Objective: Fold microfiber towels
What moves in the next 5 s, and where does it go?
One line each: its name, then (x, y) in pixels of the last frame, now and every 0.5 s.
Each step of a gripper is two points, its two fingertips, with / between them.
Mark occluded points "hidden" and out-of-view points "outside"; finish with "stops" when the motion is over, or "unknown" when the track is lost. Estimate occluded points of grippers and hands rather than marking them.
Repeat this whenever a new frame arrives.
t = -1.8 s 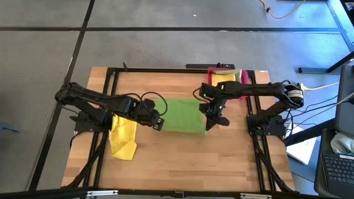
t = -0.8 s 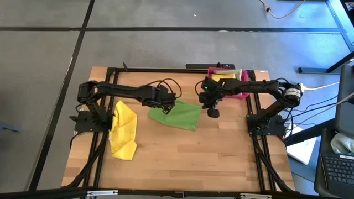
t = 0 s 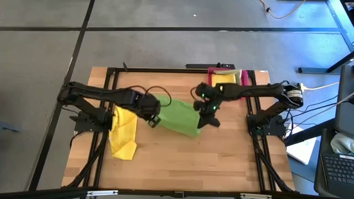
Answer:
robot's left gripper: (150, 115)/(150, 115) (144, 135)/(144, 135) (147, 125)/(147, 125) (152, 112)/(152, 112) (153, 100)/(153, 100) (156, 98)/(157, 98) (157, 97)/(159, 99) (155, 102)/(159, 105) (153, 114)/(157, 117) (152, 116)/(156, 119) (158, 115)/(159, 121)
robot's right gripper: (199, 128)/(199, 128) (194, 143)/(194, 142) (195, 135)/(195, 135) (198, 117)/(198, 117) (198, 108)/(198, 108) (198, 109)/(198, 105) (194, 119)/(195, 115) (193, 130)/(192, 125) (192, 138)/(191, 133) (191, 143)/(190, 137) (190, 142)/(190, 137)

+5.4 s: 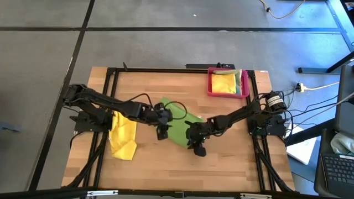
green microfiber towel: (176, 122) (176, 122) (176, 122) (176, 122) (176, 122) (176, 123) (175, 124) (173, 127) (173, 128) stops
robot's left gripper: (171, 121)/(172, 126) (185, 139)/(184, 145) (195, 148)/(193, 153) (188, 147)/(186, 152) (187, 149)/(185, 154) (187, 149)/(185, 155) (183, 153)/(183, 153) (182, 149)/(182, 149) (182, 148)/(182, 148) (180, 143)/(180, 143) (172, 142)/(172, 142)
robot's right gripper: (188, 149)/(188, 145) (206, 142)/(206, 136) (218, 142)/(218, 137) (221, 147)/(221, 141) (221, 146)/(222, 141) (221, 145)/(221, 140) (220, 143)/(220, 138) (210, 145)/(209, 139) (193, 153)/(192, 144) (194, 152)/(194, 142) (193, 147)/(193, 146)

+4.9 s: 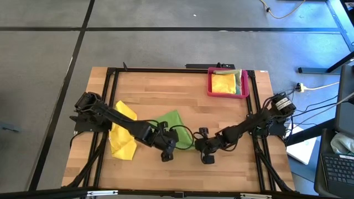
green microfiber towel: (173, 130) (168, 129) (166, 127) (167, 126) (167, 125) (167, 125) (165, 124) stops
robot's left gripper: (174, 142)/(174, 142) (161, 145)/(161, 145) (154, 136)/(154, 136) (154, 124)/(154, 124) (153, 118)/(153, 118) (151, 118)/(151, 118) (150, 115)/(151, 115) (141, 113)/(143, 116) (136, 116)/(138, 119) (140, 123)/(144, 124) (144, 127)/(147, 127)
robot's right gripper: (196, 148)/(196, 147) (186, 137)/(186, 136) (184, 126)/(184, 125) (181, 120)/(181, 120) (182, 116)/(182, 116) (182, 117)/(182, 117) (182, 113)/(182, 110) (181, 125)/(181, 121) (181, 131)/(181, 126) (183, 127)/(185, 125) (183, 126)/(189, 125)

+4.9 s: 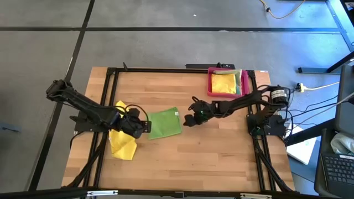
green microfiber towel: (164, 123) (162, 122) (159, 122) (158, 122) (166, 123) (180, 120) (187, 111) (194, 102) (201, 92) (208, 82) (214, 78)
robot's left gripper: (144, 127)/(147, 127) (144, 128)/(147, 129) (143, 132)/(146, 132) (141, 136)/(144, 137) (142, 135)/(146, 135) (144, 130)/(148, 131) (145, 130)/(148, 130) (151, 126)/(154, 127) (158, 121)/(161, 122) stops
robot's right gripper: (183, 125)/(188, 124) (177, 133)/(183, 133) (173, 128)/(179, 129) (175, 126)/(176, 125) (182, 125)/(182, 125) (196, 115)/(196, 115) (202, 102)/(202, 102) (195, 95)/(195, 95) (199, 89)/(199, 89) (210, 67)/(210, 67) (223, 75)/(223, 75)

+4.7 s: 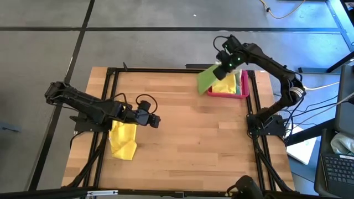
green microfiber towel: (210, 78) (216, 78) (220, 79) (222, 81) (223, 82) stops
robot's right gripper: (216, 73)/(216, 73) (227, 76)/(227, 75) (238, 74)/(238, 74) (238, 79)/(238, 79) (235, 81)/(239, 80) (227, 69)/(231, 67) (230, 75)/(233, 73) (234, 80)/(237, 79) (228, 64)/(232, 62) (234, 84)/(238, 82) (232, 72)/(236, 70)

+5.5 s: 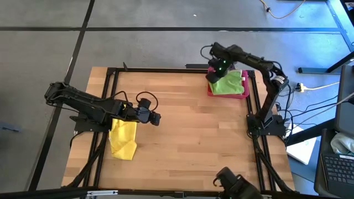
yellow microfiber towel: (123, 131) (123, 131) (123, 131) (123, 131) (123, 131) (123, 131) (129, 131) (134, 131) (134, 131) (137, 132) (141, 130)
robot's left gripper: (158, 116)/(161, 117) (158, 119)/(161, 119) (158, 119)/(161, 120) (155, 116)/(158, 117) (136, 116)/(139, 118) (134, 116)/(140, 120) (146, 119)/(151, 123) (163, 111)/(167, 115) (140, 114)/(145, 119) (157, 120)/(162, 124) (163, 111)/(167, 117)
robot's right gripper: (214, 81)/(217, 79) (214, 87)/(217, 86) (211, 81)/(215, 79) (208, 80)/(211, 78) (203, 104)/(206, 102) (209, 122)/(211, 120) stops

